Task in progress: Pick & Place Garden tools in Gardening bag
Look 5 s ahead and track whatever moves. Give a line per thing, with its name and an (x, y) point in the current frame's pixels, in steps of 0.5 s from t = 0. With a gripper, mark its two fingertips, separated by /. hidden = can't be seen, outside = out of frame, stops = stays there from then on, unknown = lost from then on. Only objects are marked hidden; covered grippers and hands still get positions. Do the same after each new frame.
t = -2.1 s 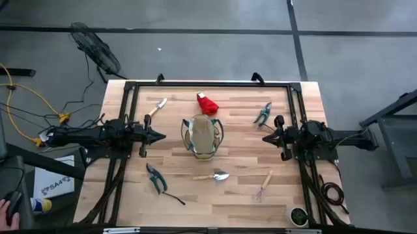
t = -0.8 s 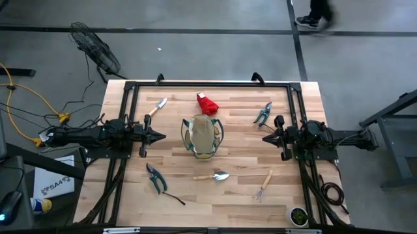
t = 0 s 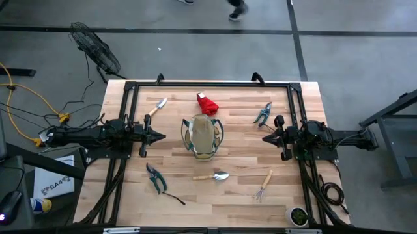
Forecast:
robot's right gripper: (262, 140)/(262, 139) (262, 140)/(262, 139) (262, 140)/(262, 139) (262, 127)/(262, 127) (261, 119)/(261, 119) (265, 118)/(265, 118) (265, 127)/(265, 127) (263, 128)/(263, 128) (265, 128)/(270, 125) (266, 130)/(271, 125) (268, 133)/(274, 128)

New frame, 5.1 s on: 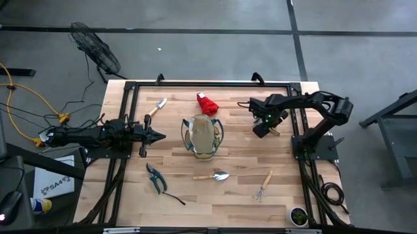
teal pruning shears: (264, 114) (264, 114) (264, 114) (264, 115) (260, 118) (259, 123) (257, 129) (251, 135) (245, 142) (234, 150) (223, 154)
robot's right gripper: (269, 134)/(274, 129) (267, 134)/(273, 130) (269, 133)/(271, 132) (270, 132)/(270, 132) (265, 129)/(265, 129) (263, 128)/(263, 128) (261, 127)/(261, 127) (257, 127)/(257, 127) (248, 133)/(248, 133) (234, 146)/(234, 146) (218, 151)/(218, 150)

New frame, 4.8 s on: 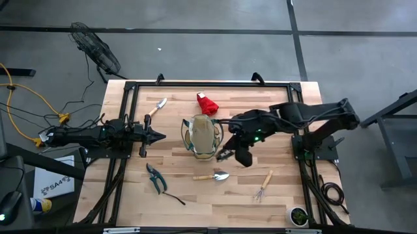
teal pruning shears: (225, 155) (220, 153) (214, 152) (209, 150) (204, 150) (206, 151) (208, 153) (208, 153) (206, 152) stops
robot's right gripper: (224, 149)/(224, 149) (211, 152)/(211, 151) (207, 145)/(207, 145) (206, 140)/(206, 140) (204, 139)/(204, 139) (205, 143)/(205, 143) (207, 148)/(207, 148) (208, 147)/(208, 147) (206, 144)/(206, 144) (205, 146)/(206, 146) (204, 148)/(204, 148)

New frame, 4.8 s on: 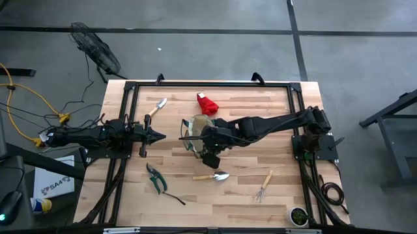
robot's right gripper: (205, 147)/(205, 147) (204, 149)/(204, 149) (205, 151)/(205, 151) (204, 150)/(206, 147) (204, 151)/(207, 144) (210, 149)/(211, 145) (208, 152)/(208, 152) (206, 153)/(206, 153) (205, 152)/(205, 152) (203, 153)/(203, 153) (208, 157)/(208, 156)

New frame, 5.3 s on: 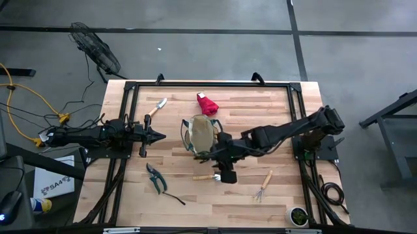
wide wooden-handled trowel: (212, 177) (212, 177) (212, 177) hidden hidden hidden (211, 179) (214, 167) (216, 154) (216, 138) (217, 122)
robot's right gripper: (213, 168)/(212, 162) (215, 191)/(213, 183) (205, 190)/(204, 182) (195, 183)/(195, 175) (198, 182)/(198, 175) (199, 182)/(199, 178) (197, 183)/(197, 180) (197, 169)/(198, 166) (214, 146)/(216, 143) (215, 128)/(216, 125) (216, 119)/(217, 116)

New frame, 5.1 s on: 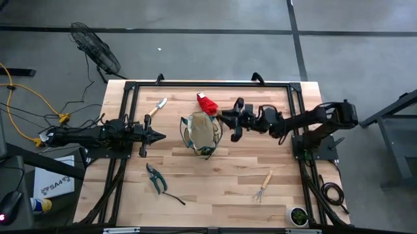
wide wooden-handled trowel: (217, 119) (215, 117) (213, 115) (211, 113) (211, 111) (210, 111) (210, 112) stops
robot's right gripper: (217, 115)/(217, 112) (211, 112)/(211, 109) (209, 108)/(209, 106) (208, 111)/(208, 109) (208, 110)/(209, 108) (209, 109)/(209, 107) (207, 109)/(208, 107) (206, 115)/(206, 112) (204, 113)/(204, 110) stops

